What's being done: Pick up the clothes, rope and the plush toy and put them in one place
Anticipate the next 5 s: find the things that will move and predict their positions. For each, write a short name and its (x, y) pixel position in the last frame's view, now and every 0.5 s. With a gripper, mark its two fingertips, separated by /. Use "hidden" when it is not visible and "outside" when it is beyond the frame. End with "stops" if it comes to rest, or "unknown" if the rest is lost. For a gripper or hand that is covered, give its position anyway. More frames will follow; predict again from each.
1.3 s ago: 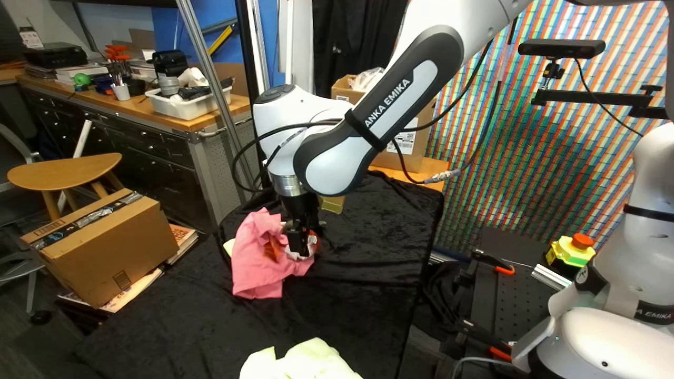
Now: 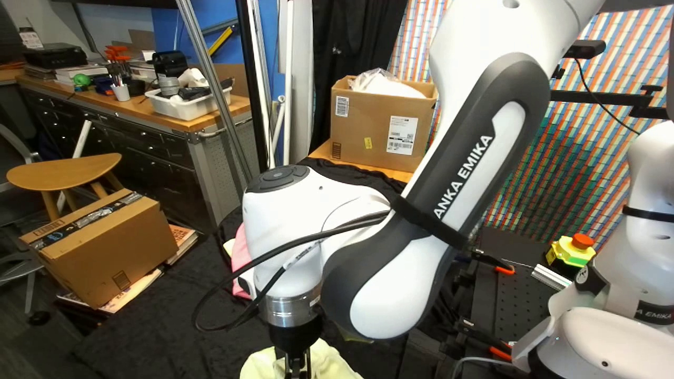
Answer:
pale yellow-green cloth: (299, 366) (299, 366) (299, 366) (299, 366) (299, 366) (283, 336) (263, 294) (242, 252) (258, 231) (281, 239) (289, 237)
gripper: (302, 352)/outside (293, 357)/outside (300, 369)/outside outside outside outside (250, 316)/(249, 320) (239, 239)/(237, 242) (253, 215)/(251, 217) (275, 219)/(273, 221) (285, 223)/(283, 224)

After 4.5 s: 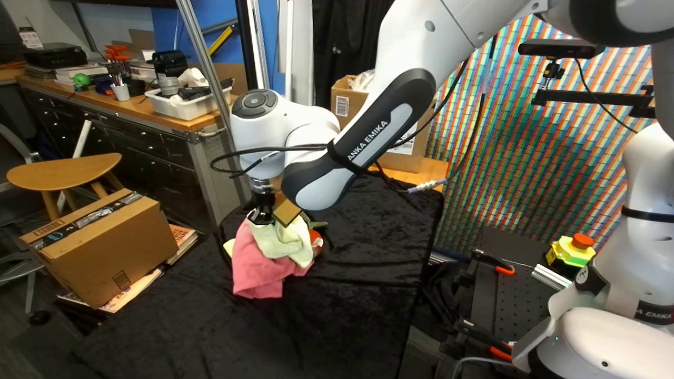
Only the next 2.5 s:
gripper: (276, 219)/(274, 221) (285, 223)/(283, 225) (284, 222)/(277, 228) (290, 200)/(269, 218) (323, 188)/(305, 211) (377, 161)/(366, 182)

